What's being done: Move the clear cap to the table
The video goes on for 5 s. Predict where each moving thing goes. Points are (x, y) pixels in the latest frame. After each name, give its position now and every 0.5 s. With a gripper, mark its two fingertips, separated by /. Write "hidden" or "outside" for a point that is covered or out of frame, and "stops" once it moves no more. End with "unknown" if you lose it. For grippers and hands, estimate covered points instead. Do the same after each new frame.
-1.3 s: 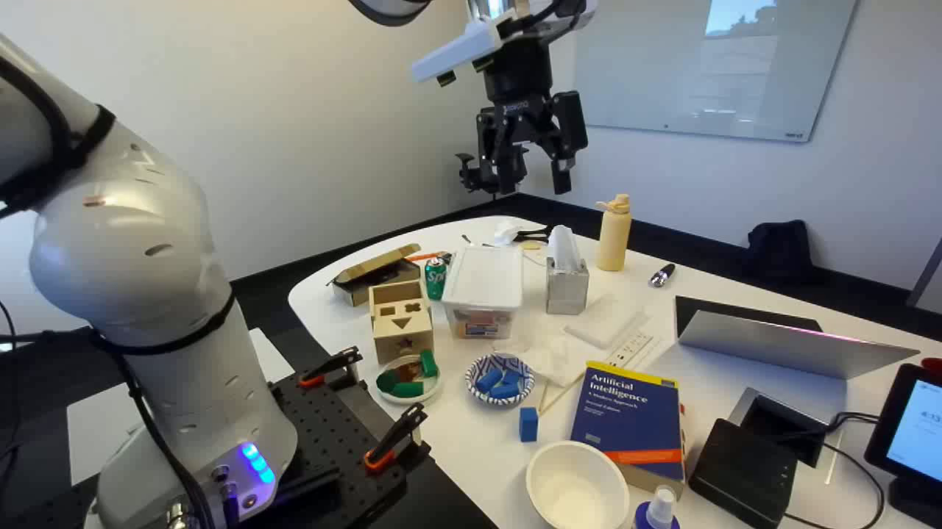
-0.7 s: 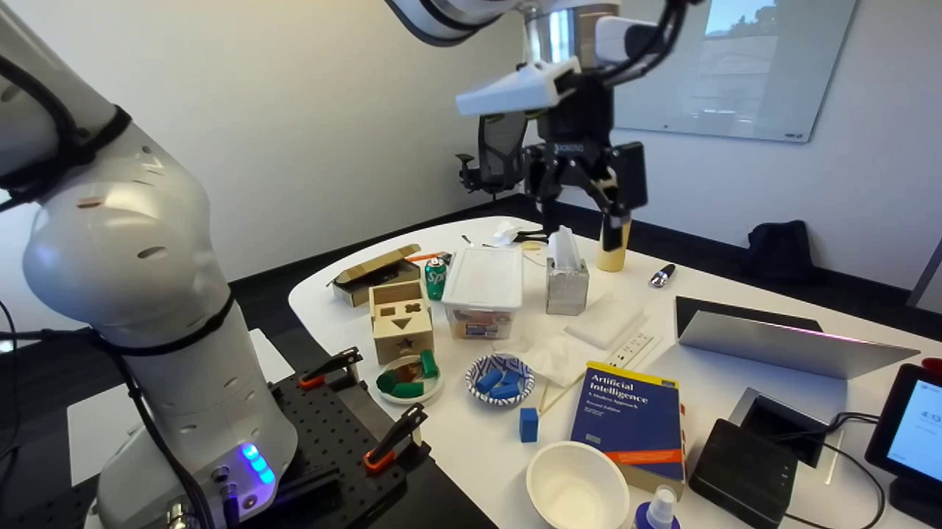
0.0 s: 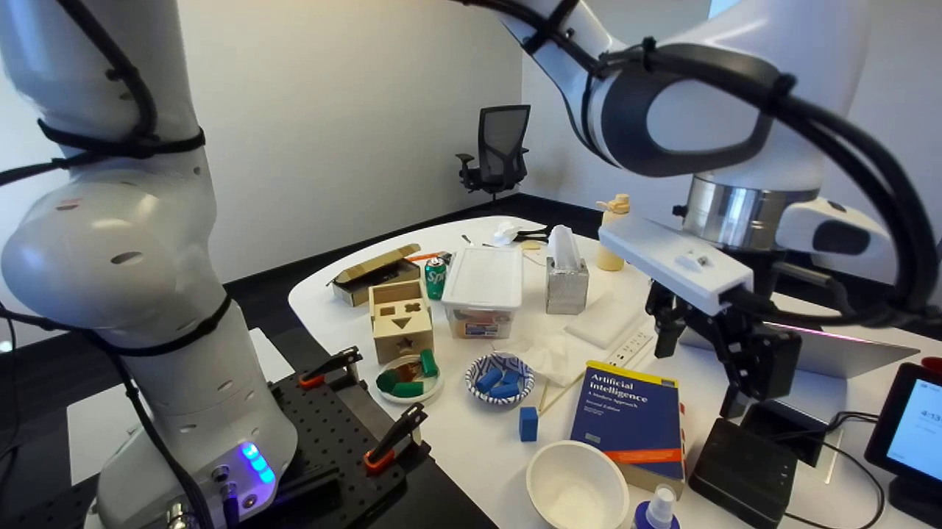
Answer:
clear plastic cap: (662, 504) (662, 504) (662, 504) (662, 504) (662, 504) (663, 502) (664, 500) (686, 505) (708, 511) (729, 516) hidden
gripper: (731, 409)/(666, 356) (732, 509)/(670, 438) outside/(646, 466) outside/(639, 474) outside/(648, 491) (672, 522)/(658, 502) (672, 514)/(658, 494) (690, 483)/(674, 464) (724, 501)/(708, 481) outside/(722, 518) outside

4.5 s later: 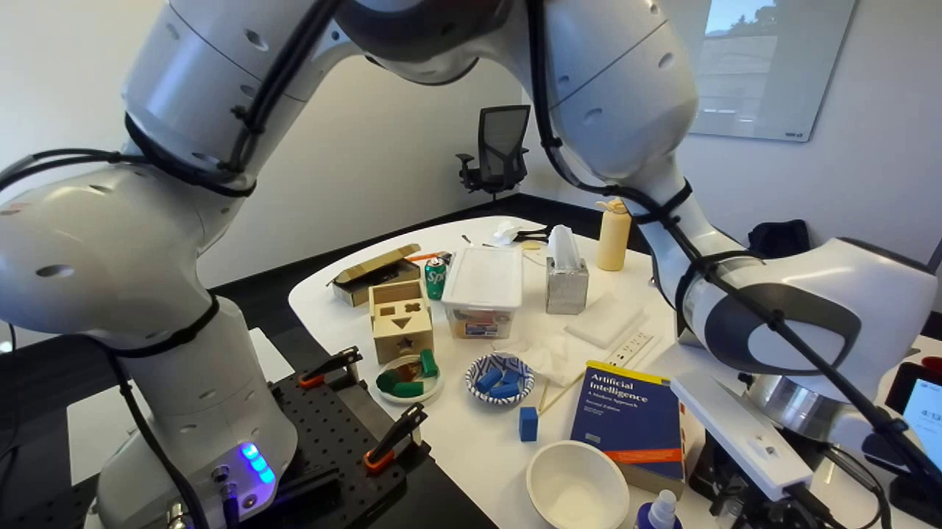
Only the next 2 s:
gripper: outside/(721, 516) outside outside outside outside

